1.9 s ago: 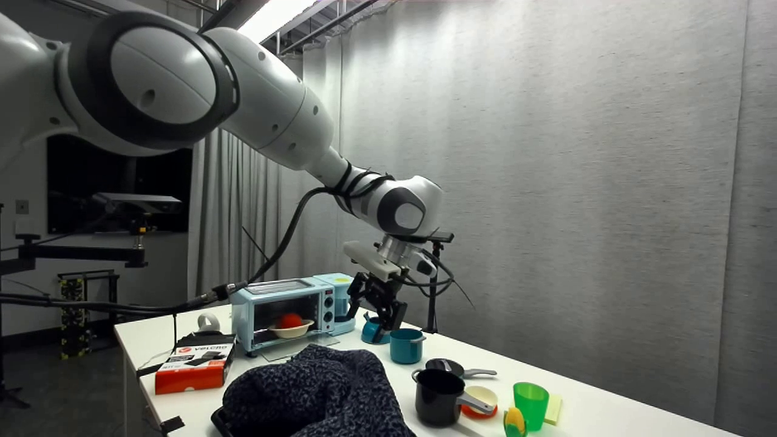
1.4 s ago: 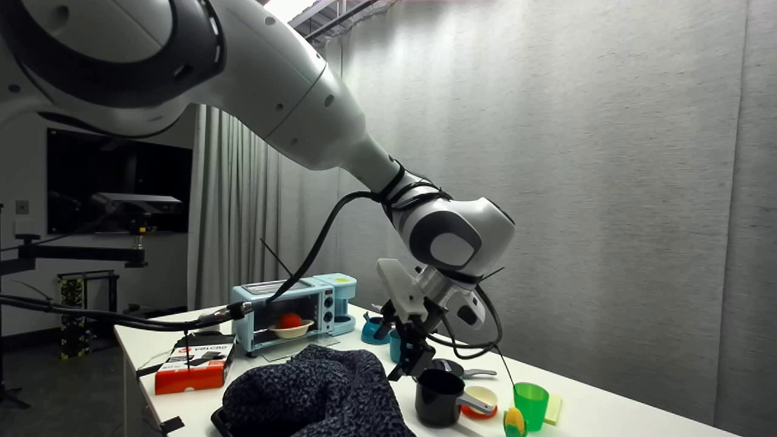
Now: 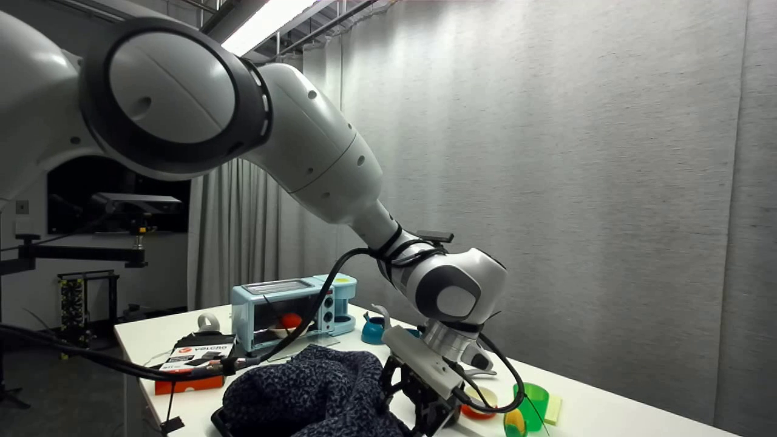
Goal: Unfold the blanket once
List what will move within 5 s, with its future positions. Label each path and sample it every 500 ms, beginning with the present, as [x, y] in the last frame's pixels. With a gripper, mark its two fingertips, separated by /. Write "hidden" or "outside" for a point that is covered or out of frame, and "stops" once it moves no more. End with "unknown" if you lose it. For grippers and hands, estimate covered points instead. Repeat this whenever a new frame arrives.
dark blue patterned blanket: [319, 397] [319, 397] [322, 397] [336, 400] [346, 401] [350, 402] [352, 402] [353, 403] [357, 405] [362, 407] [363, 407]
gripper: outside/[382, 416] outside/[394, 432] [412, 432]/[411, 432] [431, 400]/[430, 400] [437, 385]/[436, 385] [436, 384]/[435, 383] [443, 369]/[443, 369] [430, 374]/[430, 374] [462, 410]/[462, 410] [494, 436]/[494, 435] [477, 418]/[476, 418]

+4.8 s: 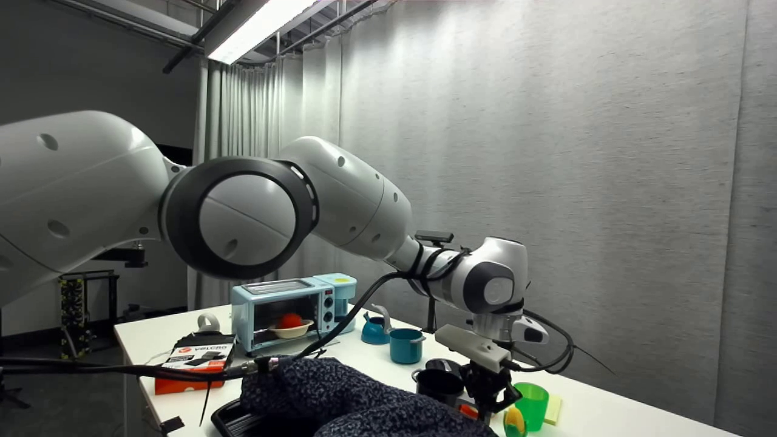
dark blue patterned blanket: [363, 407] [362, 407] [362, 407] [362, 407] [362, 407] [362, 407] [360, 406] [354, 405] [349, 404] [345, 403] [341, 401]
gripper: [485, 427]/[484, 427] [477, 422]/[477, 421] [477, 422]/[477, 421] [477, 422]/[476, 422] [484, 427]/[470, 417] [451, 396]/[424, 372] [379, 386]/[363, 359] [339, 385]/[333, 364] [326, 392]/[324, 385] [316, 387]/[316, 385] [315, 370]/[315, 368]

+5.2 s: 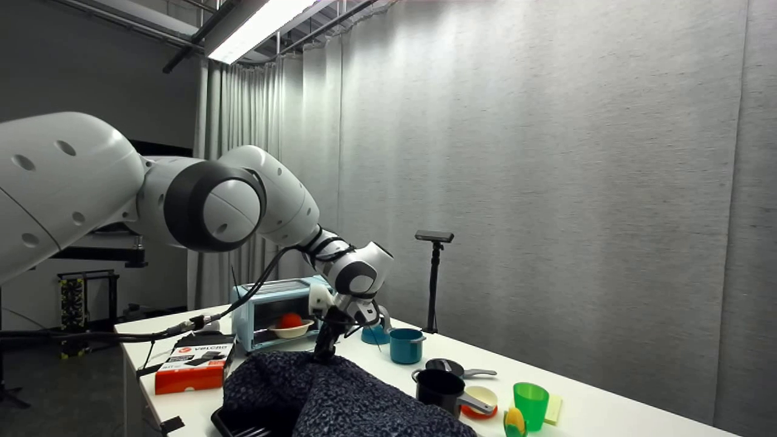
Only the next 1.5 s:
gripper: [313, 366]/[313, 364] [310, 369]/[310, 368] [324, 377]/[319, 364] [348, 369]/[334, 350]

